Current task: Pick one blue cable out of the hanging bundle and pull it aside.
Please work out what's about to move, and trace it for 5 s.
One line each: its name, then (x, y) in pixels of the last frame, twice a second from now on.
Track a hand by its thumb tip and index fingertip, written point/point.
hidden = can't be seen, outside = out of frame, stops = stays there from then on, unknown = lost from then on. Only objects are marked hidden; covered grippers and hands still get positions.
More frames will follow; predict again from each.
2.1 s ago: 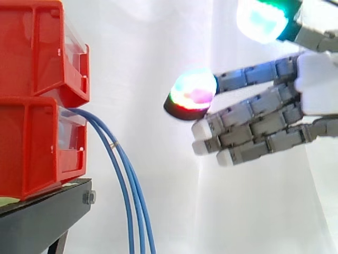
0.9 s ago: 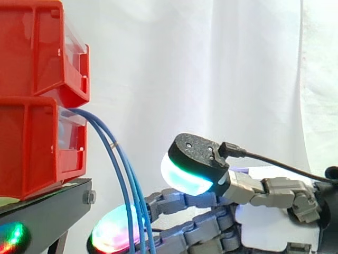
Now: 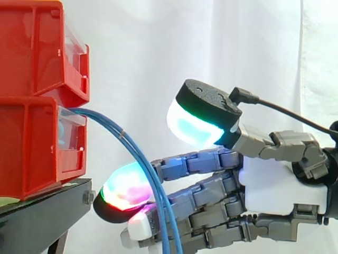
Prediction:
blue cable: (148, 161) (155, 153) (156, 147) (166, 143) (176, 132) (180, 128) (182, 125) (185, 126) (190, 129) (194, 121) (202, 111)
tied pair of blue cables: (144, 164) (153, 155) (155, 149) (161, 143) (164, 134) (178, 128) (178, 127) (179, 128) (182, 132) (189, 125) (197, 112)
five-fingered robot hand: (176, 125)/(114, 181) (165, 104)/(112, 149) (156, 97)/(112, 134) (158, 95)/(121, 129) (165, 114)/(134, 118) (166, 90)/(137, 110) (166, 86)/(139, 107) (169, 90)/(140, 109) (169, 84)/(143, 116) (176, 78)/(150, 107) (179, 72)/(153, 91)

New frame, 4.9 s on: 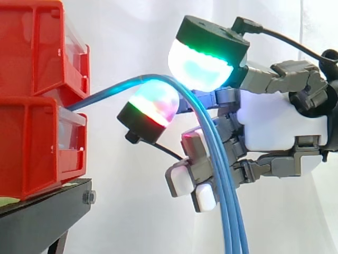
blue cable: (202, 112) (200, 106) (197, 106) (193, 122) (189, 128) (175, 133) (165, 146) (163, 139) (164, 147) (163, 154) (156, 154)
tied pair of blue cables: (199, 113) (190, 108) (185, 109) (179, 125) (175, 131) (161, 135) (151, 145) (147, 138) (151, 148) (150, 156) (131, 164)
five-fingered robot hand: (178, 72)/(154, 92) (183, 70)/(152, 86) (178, 55)/(151, 88) (171, 71)/(149, 107) (167, 75)/(146, 110) (155, 81)/(130, 113) (146, 111)/(123, 129) (145, 93)/(122, 119) (142, 109)/(126, 126) (153, 132)/(132, 143) (155, 156)/(135, 168)

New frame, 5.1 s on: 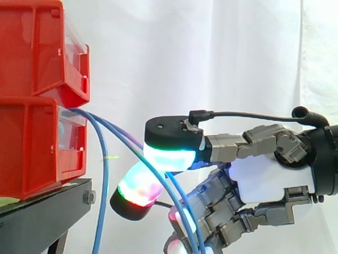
blue cable: (155, 154) (154, 162) (168, 159) (178, 148) (185, 139) stops
tied pair of blue cables: (127, 165) (129, 170) (127, 171) (121, 171) (117, 170) stops
five-fingered robot hand: (155, 161)/(135, 173) (168, 195)/(136, 181) (165, 140)/(155, 173) (169, 128)/(161, 158) (173, 120)/(167, 146) (176, 127)/(169, 146) (173, 113)/(169, 145) (175, 126)/(169, 145) (178, 127)/(168, 142) (181, 129)/(167, 140) (178, 126)/(168, 140)

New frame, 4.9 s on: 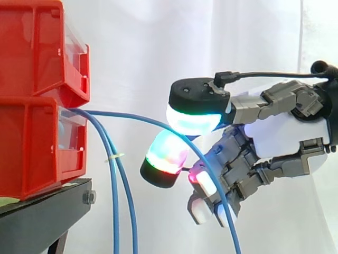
blue cable: (184, 138) (187, 139) (201, 124) (212, 115) (208, 130) (204, 142) stops
five-fingered robot hand: (178, 125)/(167, 140) (180, 128)/(171, 141) (193, 112)/(185, 128) (204, 103)/(197, 120) (207, 122)/(200, 138) (210, 137)/(201, 152) stops

